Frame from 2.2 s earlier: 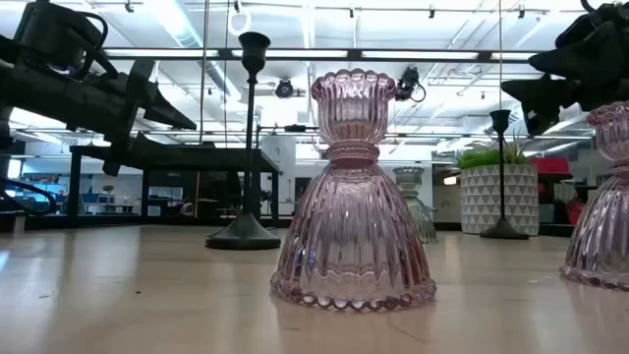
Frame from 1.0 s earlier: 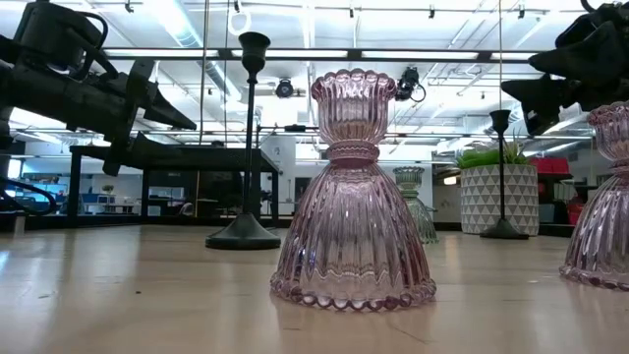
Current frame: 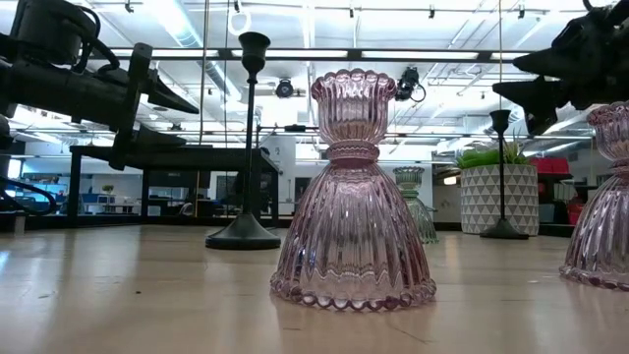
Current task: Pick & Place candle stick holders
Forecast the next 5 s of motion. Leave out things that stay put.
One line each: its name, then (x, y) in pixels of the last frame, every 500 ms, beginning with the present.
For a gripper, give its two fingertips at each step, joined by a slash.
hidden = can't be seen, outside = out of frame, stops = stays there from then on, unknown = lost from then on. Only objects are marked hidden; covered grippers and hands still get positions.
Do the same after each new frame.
robot's right gripper: (508, 67)/(493, 88) (507, 46)/(494, 72) (504, 19)/(493, 47) (512, 24)/(510, 44) (515, 54)/(521, 72) (521, 77)/(531, 94) (518, 105)/(531, 115) (513, 121)/(529, 129) (504, 126)/(522, 134) (497, 125)/(515, 132) (484, 130)/(502, 136)

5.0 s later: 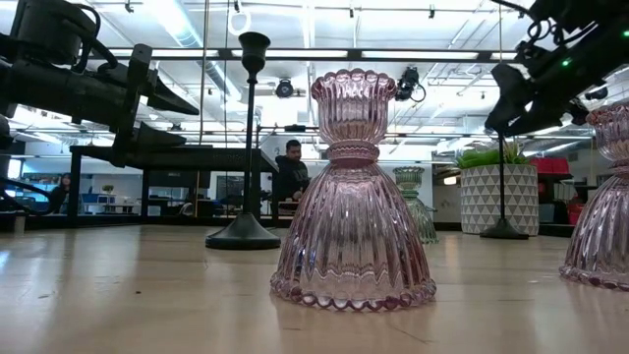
black metal candlestick holder: (503, 175) (503, 175) (503, 175) (503, 174) (501, 173) (498, 166) (481, 123) (471, 64) (431, 29) (408, 17) (388, 11)
robot's left gripper: (188, 142)/(198, 114) (188, 142)/(198, 114) (188, 142)/(198, 114) (188, 142)/(198, 114) (188, 142)/(198, 114) (188, 142)/(198, 114) (188, 142)/(198, 114) (188, 142)/(198, 114) (194, 127)/(200, 95) (214, 50)/(215, 17) (256, 16)/outside
robot's right gripper: (484, 130)/(502, 136) (482, 140)/(495, 143) (486, 142)/(492, 143) (486, 142)/(490, 143) (484, 142)/(484, 142) (482, 141)/(482, 141) (466, 91)/(466, 91) (454, 33)/(454, 33) outside outside outside

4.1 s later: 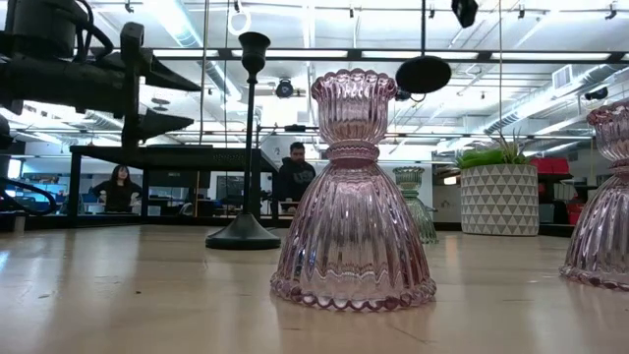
black metal candlestick holder: (424, 22) (404, 16) (384, 10) (365, 5) (349, 8) (334, 10) (335, 11) (336, 12) stops
robot's left gripper: (196, 122)/(201, 90) (220, 38)/(221, 5) (267, 16)/outside (314, 11)/outside (330, 3)/outside (330, 1)/outside (342, 10)/outside (342, 2)/outside (354, 7)/outside outside outside

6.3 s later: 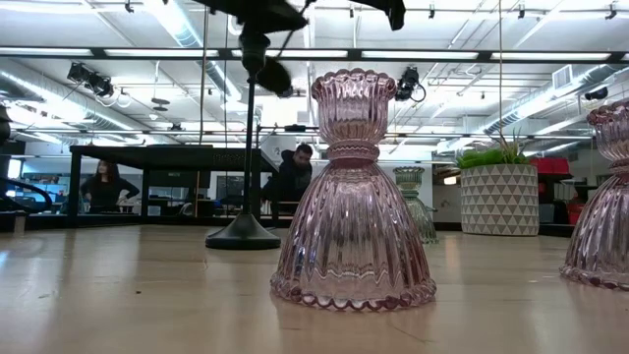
black metal candlestick holder: (286, 41) (218, 51) (184, 59) (175, 67) (174, 80) (174, 91) (174, 101) (173, 107) (172, 113) (175, 122) (177, 124)
robot's left gripper: (305, 27)/(306, 26) (232, 48)/(233, 47) (195, 54)/(196, 53) (188, 65)/(190, 65) (189, 73)/(190, 73) (188, 83)/(189, 83) (185, 91)/(186, 91) (182, 98)/(183, 98) (181, 103)/(182, 104) (182, 115)/(183, 116) (185, 116)/(186, 117)

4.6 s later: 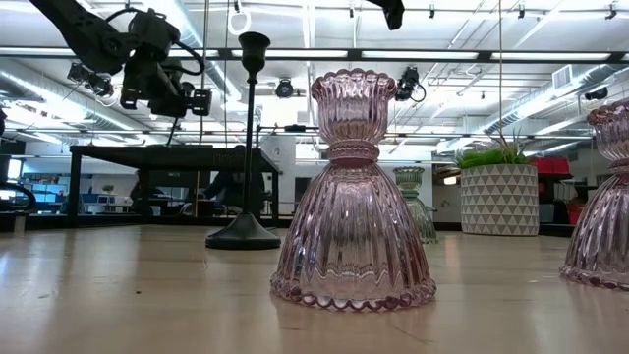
robot's left gripper: (182, 116)/(183, 116) (185, 117)/(186, 117) (183, 125)/(187, 125) (182, 130)/(185, 130) (180, 129)/(188, 129) (178, 115)/(194, 117) (180, 101)/(196, 104) (170, 99)/(186, 104) (167, 90)/(183, 92) (195, 67)/(198, 48) (193, 55)/(187, 29)

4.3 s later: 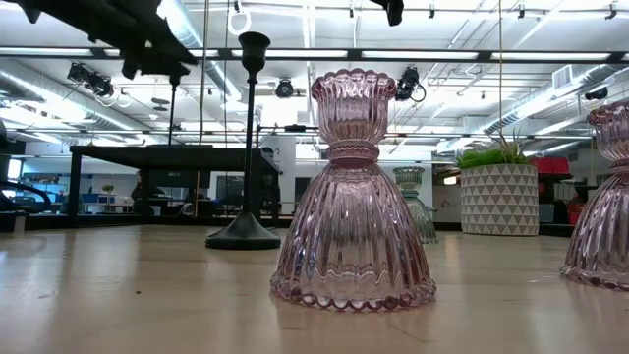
black metal candlestick holder: (248, 141) (248, 141) (248, 141) (248, 141) (248, 141) (248, 141) (248, 141) (250, 142) (250, 142) (266, 124) (266, 79)
robot's left gripper: (191, 75)/(198, 64) (194, 56)/(190, 31) (198, 40)/(189, 9) (191, 65)/(178, 34) (220, 100)/(214, 77) (244, 110)/(245, 91) (253, 123)/(258, 108) (256, 116)/(256, 115) (257, 118)/(257, 117) (267, 101)/(267, 99) (277, 59)/(278, 58)

